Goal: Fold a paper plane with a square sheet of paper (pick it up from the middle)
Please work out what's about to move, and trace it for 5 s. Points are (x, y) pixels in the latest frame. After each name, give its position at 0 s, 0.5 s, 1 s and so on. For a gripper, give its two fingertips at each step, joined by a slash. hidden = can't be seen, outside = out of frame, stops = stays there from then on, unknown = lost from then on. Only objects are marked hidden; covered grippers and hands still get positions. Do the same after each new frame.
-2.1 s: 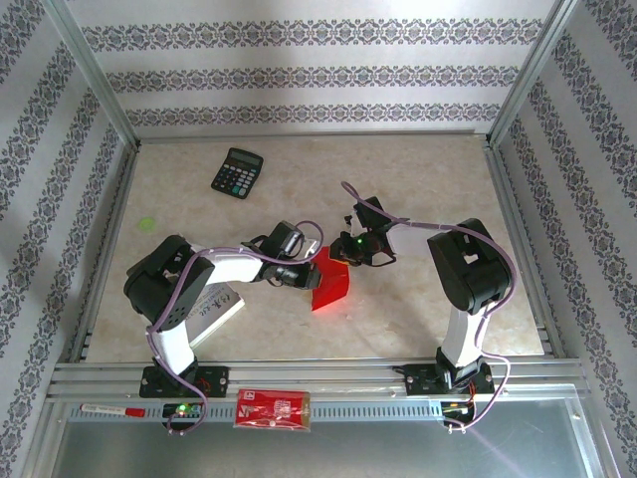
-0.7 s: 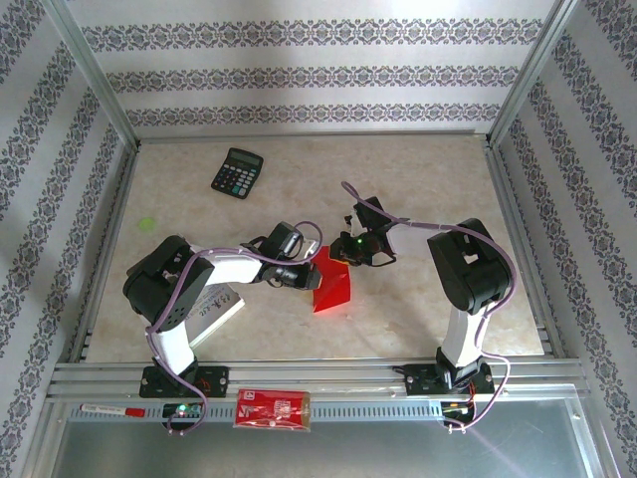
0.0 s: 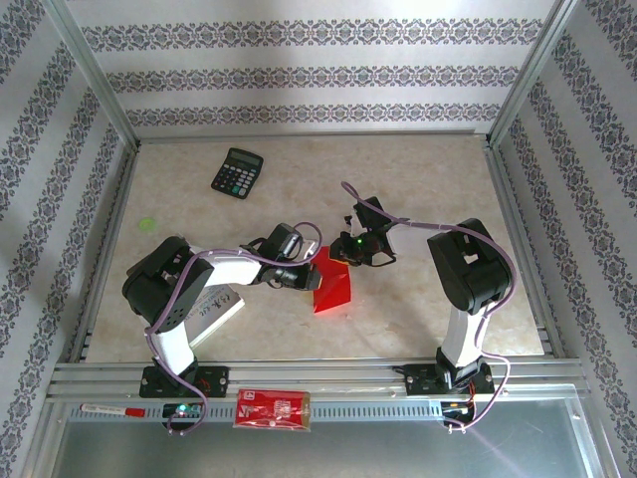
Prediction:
robot's right gripper: (331, 258)/(336, 260) (331, 258)/(336, 260) (331, 258)/(336, 260) (331, 258)/(336, 260) (331, 258)/(336, 260) (331, 258)/(336, 260) (335, 254)/(341, 257) (333, 287)/(337, 289) (331, 301)/(334, 303) stops

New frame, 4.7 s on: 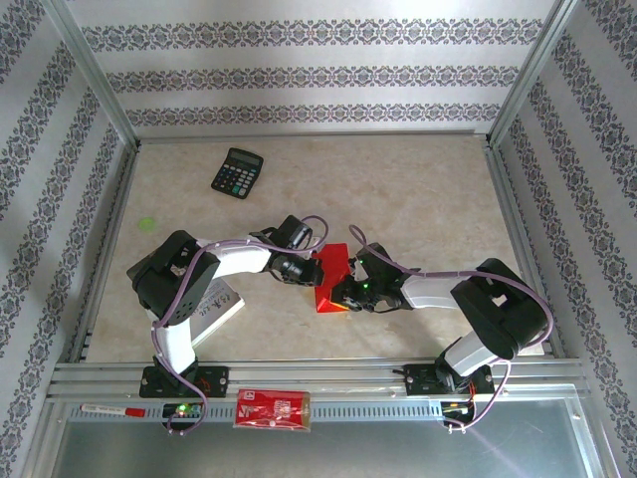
robot's right gripper: (331, 301)/(333, 302) (331, 301)/(333, 302) (331, 301)/(333, 302) (331, 301)/(333, 302) (330, 301)/(333, 302) (330, 301)/(333, 302) (330, 301)/(332, 302) (332, 300)/(335, 302) (323, 301)/(326, 302) (312, 300)/(314, 300) (313, 304)/(315, 305)

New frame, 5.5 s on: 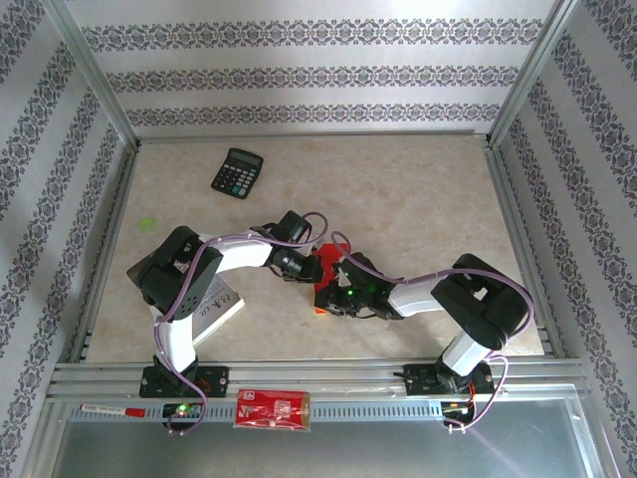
robot's left gripper: (320, 282)/(320, 282) (320, 282)/(320, 282) (320, 282)/(320, 282) (320, 282)/(320, 282) (320, 282)/(320, 282) (320, 282)/(320, 282) (321, 281)/(321, 281) (321, 281)/(321, 281) (317, 278)/(322, 278) (319, 294)/(320, 294) (324, 307)/(324, 307)
robot's right gripper: (313, 305)/(315, 306) (313, 309)/(314, 309) (317, 301)/(318, 302) (317, 299)/(318, 300) (317, 305)/(317, 306) (324, 299)/(325, 299) (329, 279)/(330, 280) (333, 284)/(334, 284) stops

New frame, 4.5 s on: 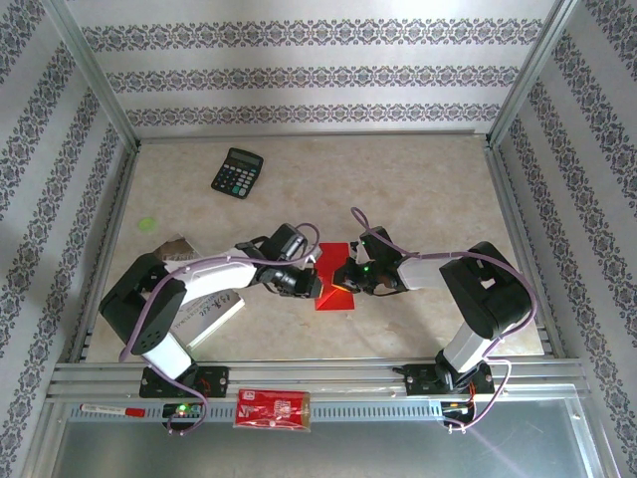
robot's left gripper: (319, 294)/(320, 294) (324, 307)/(324, 307) stops
robot's right gripper: (334, 283)/(334, 283) (334, 283)/(334, 283) (334, 283)/(335, 283) (334, 283)/(335, 283) (334, 279)/(336, 281) (328, 294)/(328, 294) (326, 295)/(326, 295) (330, 292)/(330, 292) (342, 282)/(342, 282) (348, 276)/(348, 276) (366, 260)/(366, 260)

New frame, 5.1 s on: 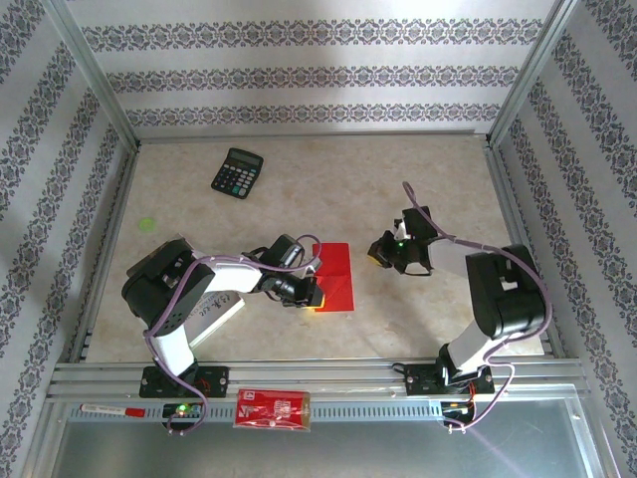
robot's left gripper: (321, 305)/(323, 305) (328, 279)/(329, 279) (322, 282)/(322, 282) (322, 282)/(322, 282) (322, 282)/(322, 282) (322, 282)/(322, 282) (322, 282)/(322, 282) (322, 282)/(322, 282) (322, 282)/(322, 282) (318, 277)/(326, 276) (320, 274)/(325, 273)
robot's right gripper: (368, 255)/(368, 256) (357, 281)/(364, 283) (346, 302)/(355, 305) (344, 303)/(353, 305) (337, 298)/(346, 301) (333, 286)/(345, 291) (337, 286)/(347, 292) (340, 286)/(347, 290) (345, 280)/(346, 282) stops

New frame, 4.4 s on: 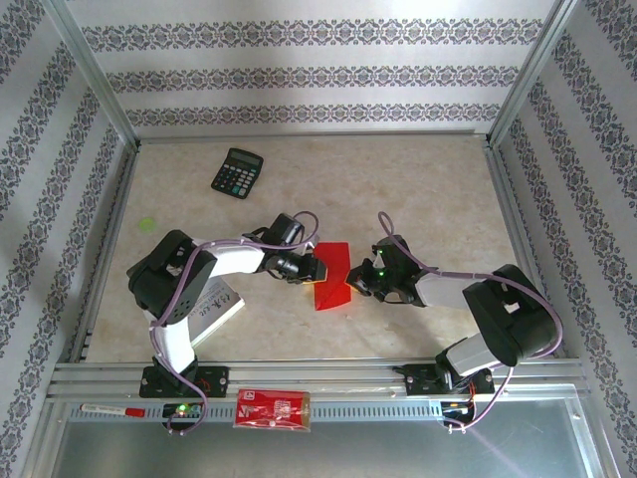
red paper sheet: (332, 275) (331, 276) (330, 277) (329, 279) (331, 277) (342, 262) (368, 256) (337, 283) (332, 286) (328, 286) (323, 287)
robot's left gripper: (320, 279)/(325, 278) (316, 275)/(323, 274) (322, 274)/(322, 274) (321, 276)/(321, 276) (321, 275)/(321, 275) (316, 261)/(325, 259) (288, 233)/(298, 229) (273, 246)/(282, 240) (304, 248)/(305, 247) (321, 255)/(321, 255) (318, 261)/(318, 261)
robot's right gripper: (346, 281)/(346, 281) (344, 282)/(344, 282) (342, 284)/(344, 286) (337, 292)/(342, 296) (346, 296)/(347, 298) (358, 273)/(358, 273) (364, 256)/(364, 256) (331, 292)/(331, 292) (318, 303)/(318, 303) (310, 304)/(310, 304) (310, 303)/(312, 302)

